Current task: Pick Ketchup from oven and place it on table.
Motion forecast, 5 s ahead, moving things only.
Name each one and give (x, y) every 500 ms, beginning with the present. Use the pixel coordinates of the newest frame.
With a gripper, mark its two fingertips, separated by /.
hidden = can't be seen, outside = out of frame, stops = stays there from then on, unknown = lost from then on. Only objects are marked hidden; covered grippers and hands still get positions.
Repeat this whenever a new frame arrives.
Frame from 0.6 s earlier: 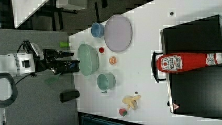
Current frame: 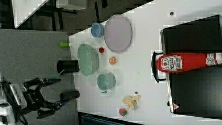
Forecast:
red ketchup bottle: (187, 62) (187, 62) (187, 62) (187, 62) (187, 62) (187, 60) (187, 59) (161, 58) (127, 57) (93, 56) (121, 64)
black robot gripper: (61, 80)/(68, 100) (101, 66)/(109, 88) (131, 59)/(138, 80) (153, 55)/(156, 76) (171, 52)/(171, 72) (169, 50)/(169, 71) (166, 48)/(167, 70) (143, 50)/(146, 70) (114, 54)/(119, 69) (85, 58)/(92, 68) (112, 64)/(119, 74)

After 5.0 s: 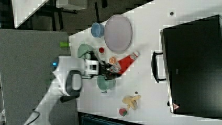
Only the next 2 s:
red ketchup bottle: (124, 65) (133, 66) (139, 69) (141, 72) (144, 76)
black robot gripper: (115, 65)/(121, 75) (124, 66)/(130, 76) (119, 66)/(125, 76) (95, 62)/(100, 75) (70, 58)/(75, 73)

